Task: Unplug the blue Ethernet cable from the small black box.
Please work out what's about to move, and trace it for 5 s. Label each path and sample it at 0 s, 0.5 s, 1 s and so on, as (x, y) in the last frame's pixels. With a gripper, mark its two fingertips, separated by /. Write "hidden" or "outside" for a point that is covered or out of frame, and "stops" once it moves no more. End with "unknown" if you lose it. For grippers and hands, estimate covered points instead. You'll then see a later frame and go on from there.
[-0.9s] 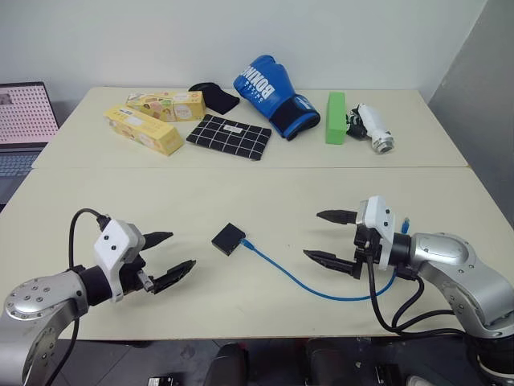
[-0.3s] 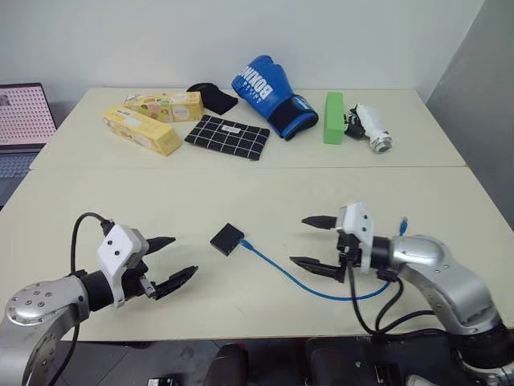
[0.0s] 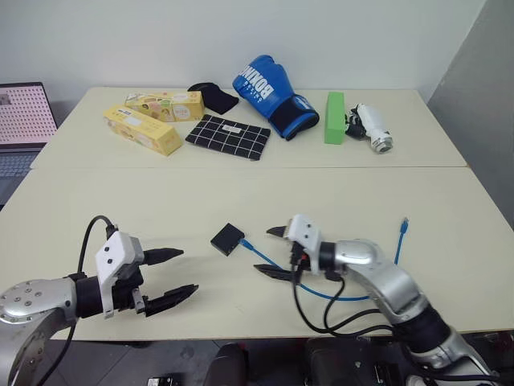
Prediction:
small black box: (228, 239) (237, 237) (259, 231) (277, 230) (290, 230) (286, 228) (251, 230) (245, 229) (245, 231) (244, 234) (247, 242)
blue Ethernet cable: (339, 298) (347, 294) (366, 284) (381, 283) (393, 285) (390, 280) (366, 245) (363, 244) (362, 245) (358, 249) (362, 256)
left gripper: (184, 252)/(198, 285) (186, 250)/(198, 286) (196, 249)/(206, 285) (205, 251)/(214, 287) (211, 253)/(220, 290) (214, 240)/(228, 266) (244, 224)/(254, 240) (247, 231)/(251, 239) (247, 233)/(250, 239) (247, 236)/(248, 243) (250, 244)/(251, 252)
right gripper: (266, 232)/(253, 265) (267, 234)/(256, 257) (294, 232)/(291, 239) (305, 229)/(301, 238) (309, 227)/(303, 240) (304, 225)/(301, 231) (267, 213)/(268, 222) (261, 212)/(263, 222) (265, 213)/(265, 228) (278, 214)/(275, 249) (269, 222)/(262, 246)

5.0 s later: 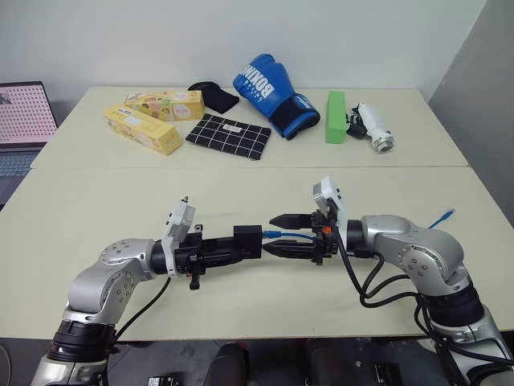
small black box: (247, 242) (247, 243) (247, 245) (250, 247) (252, 249) (252, 249) (251, 248) (245, 246) (239, 244) (223, 230) (197, 205)
blue Ethernet cable: (362, 256) (362, 257) (362, 259) (362, 263) (362, 265) (364, 265) (364, 265) (368, 265) (371, 265) (376, 259) (378, 258)
left gripper: (250, 244)/(251, 252) (250, 245)/(251, 253) (249, 247)/(250, 255) (252, 248)/(253, 257) (254, 249)/(255, 258) (254, 249)/(255, 258) (253, 249)/(254, 258) (247, 246)/(248, 255) (240, 244)/(242, 253) (224, 230)/(227, 239) (196, 206)/(202, 212)
right gripper: (269, 222)/(262, 246) (263, 229)/(261, 244) (264, 233)/(262, 240) (267, 233)/(265, 241) (266, 224)/(263, 240) (272, 232)/(268, 248) (274, 232)/(271, 245) (284, 220)/(281, 230) (294, 208)/(291, 214) (295, 193)/(291, 203) (277, 192)/(269, 212)

